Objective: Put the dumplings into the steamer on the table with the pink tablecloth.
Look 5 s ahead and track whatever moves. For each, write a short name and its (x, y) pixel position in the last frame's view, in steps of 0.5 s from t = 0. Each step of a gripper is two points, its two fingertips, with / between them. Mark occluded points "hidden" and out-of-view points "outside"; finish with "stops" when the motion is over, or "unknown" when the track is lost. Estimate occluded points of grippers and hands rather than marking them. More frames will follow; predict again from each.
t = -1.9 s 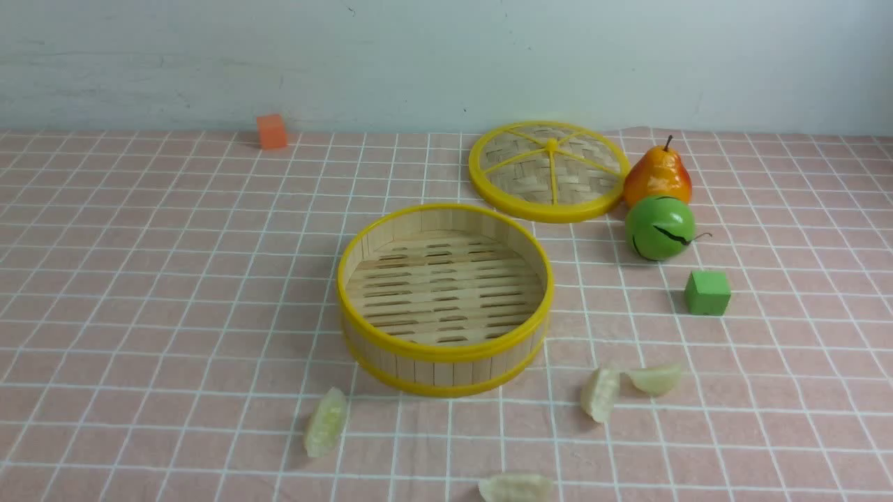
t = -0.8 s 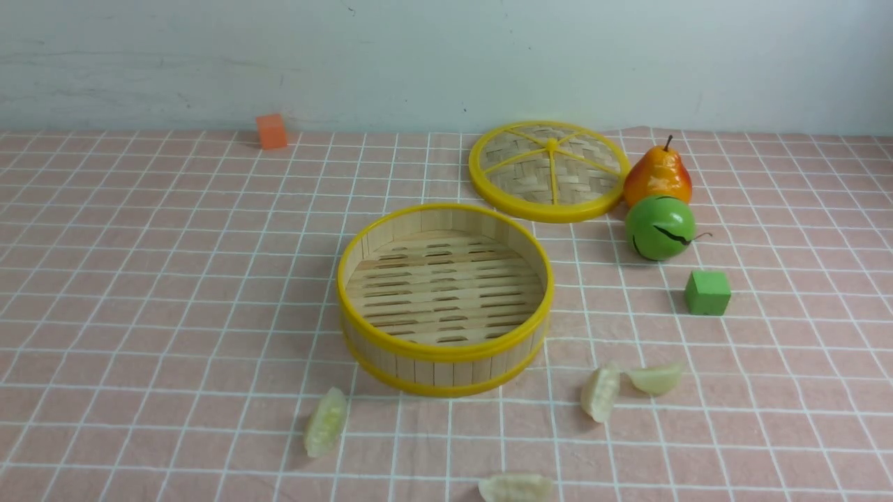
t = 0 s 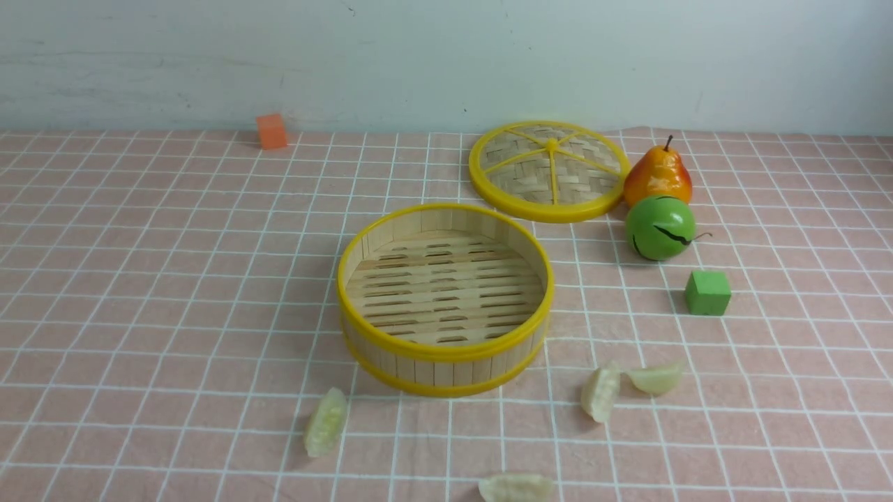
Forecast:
pale green dumpling: (325, 423) (325, 423) (325, 423) (325, 423) (325, 423) (324, 423) (339, 342) (385, 281) (406, 283) stops
robot's left gripper: outside outside outside/(83, 500) (100, 452)/(100, 452) (252, 444)/(269, 449) (294, 412)/(346, 429) (311, 402)/(338, 410) (394, 236)/(420, 240) (388, 266)/(431, 276) (409, 121)/(461, 129) (502, 419)/(521, 464)
robot's right gripper: outside outside outside (883, 386)/(884, 386) outside outside outside outside outside (674, 433)/(679, 424) outside

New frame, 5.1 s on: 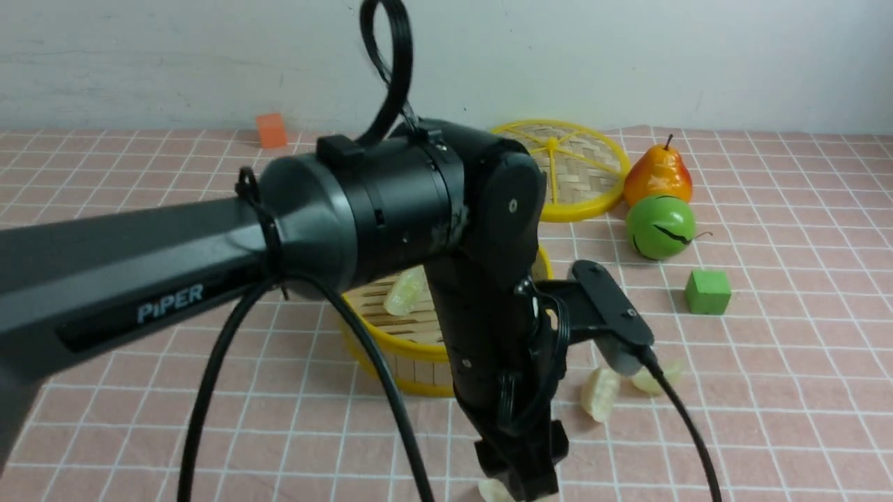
pale white dumpling: (516, 488) (513, 487) (509, 487) (516, 281) (451, 268) (448, 267) (453, 270) (453, 271) (453, 271) hidden hidden
pale white dumpling: (600, 393) (600, 393) (600, 393) (600, 393) (600, 393) (600, 393) (600, 393) (601, 392) (602, 389) (517, 322) (469, 297)
robot's left gripper: (509, 436)/(528, 489) (504, 454)/outside (499, 472)/(513, 498) (505, 234)/(531, 245) (443, 272)/(474, 278) (430, 160)/(476, 167) outside (49, 325)/(49, 325) outside stops
robot's right gripper: outside outside outside outside outside (849, 446)/(865, 432) (618, 383)/(651, 366) (553, 414)/(612, 400) (566, 398)/(604, 392) (515, 265)/(541, 251) (456, 333)/(480, 320)

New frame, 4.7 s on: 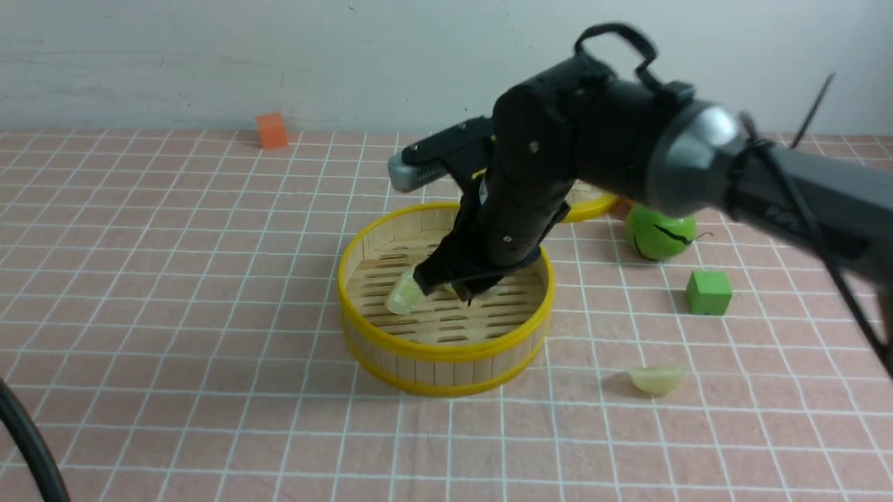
pale white dumpling: (467, 283) (470, 309) (472, 322) stops
pale green dumpling: (654, 378) (654, 378) (654, 378) (654, 378) hidden (558, 273) hidden hidden (504, 284) stops
robot's right gripper: (463, 288)/(486, 275) (447, 325)/(489, 301) (562, 312)/(598, 266) (653, 375)/(678, 336) (640, 402)/(651, 372) (562, 294)/(581, 275) (486, 294)/(508, 280) (485, 244)/(526, 222) (635, 189)/(635, 189) (816, 273)/(817, 272) outside

